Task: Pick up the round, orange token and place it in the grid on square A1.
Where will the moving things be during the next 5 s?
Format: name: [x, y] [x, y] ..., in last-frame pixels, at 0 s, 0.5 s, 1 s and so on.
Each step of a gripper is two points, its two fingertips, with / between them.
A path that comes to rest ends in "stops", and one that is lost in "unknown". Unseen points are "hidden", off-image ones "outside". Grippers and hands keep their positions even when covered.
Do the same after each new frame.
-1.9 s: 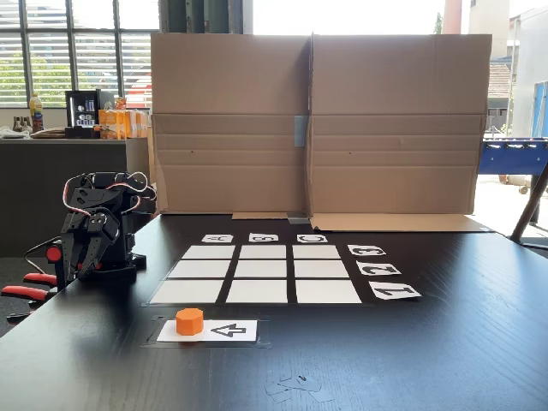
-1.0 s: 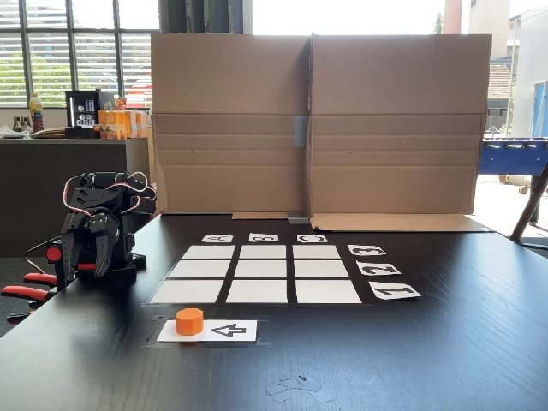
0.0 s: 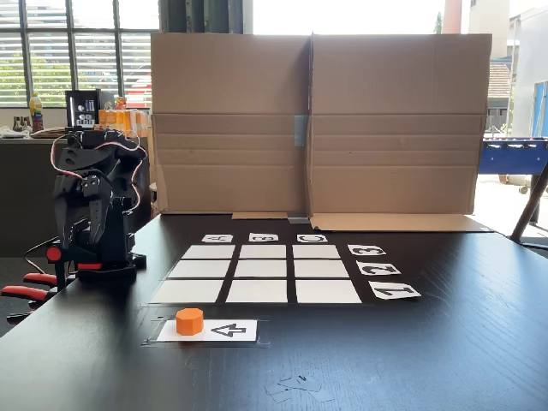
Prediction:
orange token: [189, 321] [189, 321] [189, 321] [189, 321] [189, 321] [189, 321] [189, 321] [185, 322] [183, 323] [184, 291] [183, 230]
black robot gripper: [63, 244]/[93, 243] [80, 248]/[123, 243] [137, 261]/[181, 251] [164, 288]/[212, 275] [165, 309]/[219, 295] [167, 320]/[221, 304] [169, 331]/[223, 314] [169, 334]/[207, 325] [170, 335]/[202, 328] [170, 302]/[201, 294] [169, 241]/[199, 230]

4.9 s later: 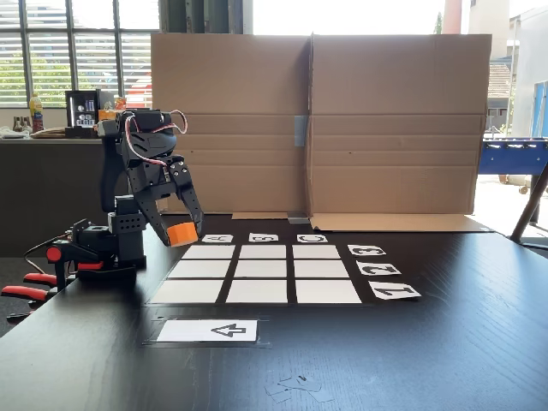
orange token: [182, 234] [186, 213] [187, 239] [187, 259] [188, 275] [188, 282] stops
black robot gripper: [168, 246]/[199, 235] [174, 224]/[202, 214] [176, 248]/[200, 237] [176, 268]/[200, 259] [177, 284]/[201, 277] [178, 291]/[201, 283] [177, 294]/[204, 283] [175, 294]/[214, 278] [172, 274]/[217, 253] [168, 250]/[218, 223] [180, 161]/[183, 158]

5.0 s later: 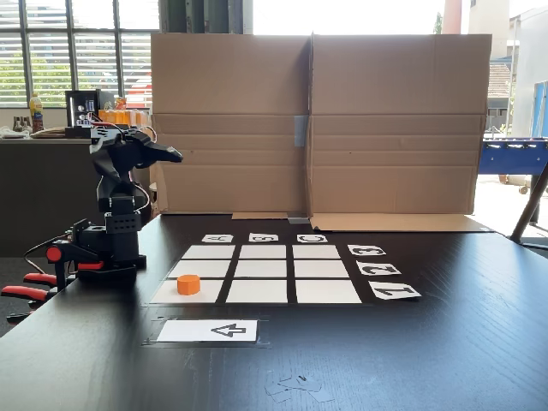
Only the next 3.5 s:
black robot gripper: [180, 161]/[183, 158] [51, 155]/[54, 155] [34, 216]/[75, 209] [44, 243]/[69, 238] [54, 269]/[63, 267] [58, 280]/[61, 278] stops

